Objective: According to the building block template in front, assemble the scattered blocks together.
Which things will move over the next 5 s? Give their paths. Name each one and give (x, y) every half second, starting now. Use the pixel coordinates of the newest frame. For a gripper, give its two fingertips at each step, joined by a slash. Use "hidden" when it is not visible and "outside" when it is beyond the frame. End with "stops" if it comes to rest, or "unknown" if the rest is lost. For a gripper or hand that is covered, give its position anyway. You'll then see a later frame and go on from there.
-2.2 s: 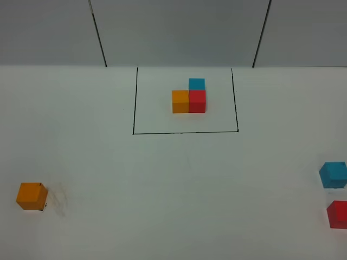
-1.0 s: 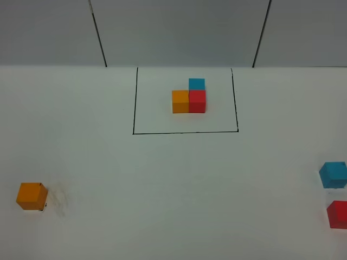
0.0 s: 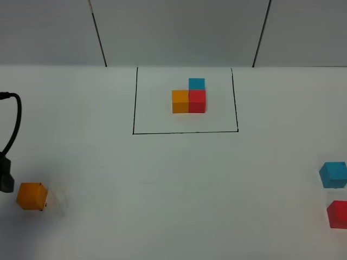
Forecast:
orange block: (32, 196) (32, 196) (32, 196) (32, 196) (41, 194) (93, 181) (149, 181) (157, 186) (164, 191) (168, 193) (168, 193)
left gripper: (8, 191)/(0, 195) (26, 190)/(0, 195) (33, 193)/(3, 198) (40, 196)/(6, 201) (50, 196)/(27, 195) (97, 191)/(87, 175) (146, 193)/(146, 173) (155, 197)/(155, 178) (164, 202)/(164, 182) (170, 205)/(170, 179) (129, 187)/(140, 160)

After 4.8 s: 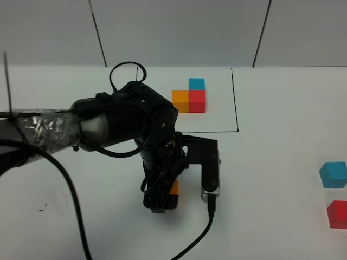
left gripper: (171, 207)/(171, 172) (70, 158)/(96, 142) outside outside outside outside outside outside outside outside outside

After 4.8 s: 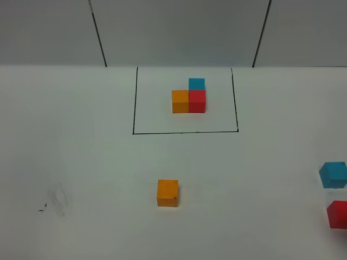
red block: (342, 214) (342, 214) (342, 214) (342, 214) (320, 211) (290, 204) (244, 190) (212, 183) (196, 185) (193, 188) (191, 188)
right gripper: outside (333, 206)/(346, 206) (324, 212)/(346, 212) (326, 217)/(346, 216) (310, 217)/(326, 208) (286, 213)/(295, 195) (244, 201)/(248, 182) (212, 194)/(213, 175) (197, 196)/(198, 177) (194, 199)/(195, 179) (192, 199)/(193, 179)

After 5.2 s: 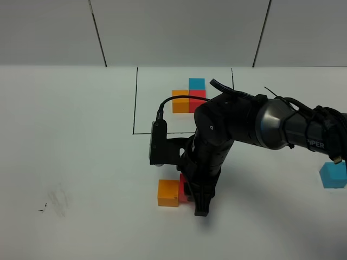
right gripper: (192, 199)/(192, 179) (192, 202)/(192, 183) (192, 205)/(192, 185) (192, 206)/(194, 183) (192, 209)/(197, 179) (229, 177)/(253, 147) (283, 152)/(315, 134) (327, 152)/(346, 149) (320, 164)/(346, 163) (315, 172)/(346, 170) (313, 176)/(346, 175)

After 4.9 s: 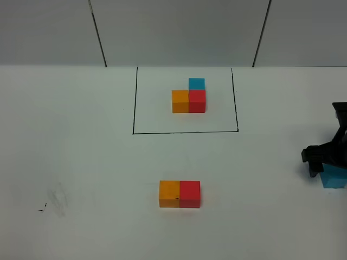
blue block: (334, 175) (334, 175) (335, 174) (327, 166) (287, 136) (241, 136) (220, 142) (208, 149) (204, 155) (198, 159) (190, 163)
right gripper: (313, 177)/(346, 175) (313, 174)/(346, 173) (320, 173)/(346, 172) (317, 165)/(340, 164) (276, 133)/(300, 134) (229, 132)/(254, 134) (208, 139)/(232, 140) (196, 148)/(220, 147) (192, 154)/(217, 153) (186, 158)/(210, 157) (178, 162)/(202, 161)

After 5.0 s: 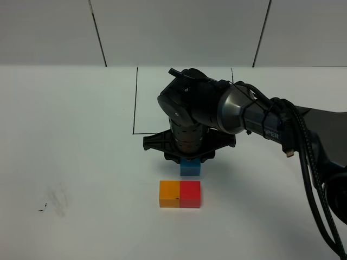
blue block: (190, 163) (192, 165) (193, 170) (192, 175) (191, 177) (190, 177) stops
right gripper: (178, 162)/(202, 161) (180, 165)/(204, 163) (182, 168)/(205, 167) (181, 173)/(204, 172) (180, 175)/(203, 175) (179, 175)/(202, 175) stops

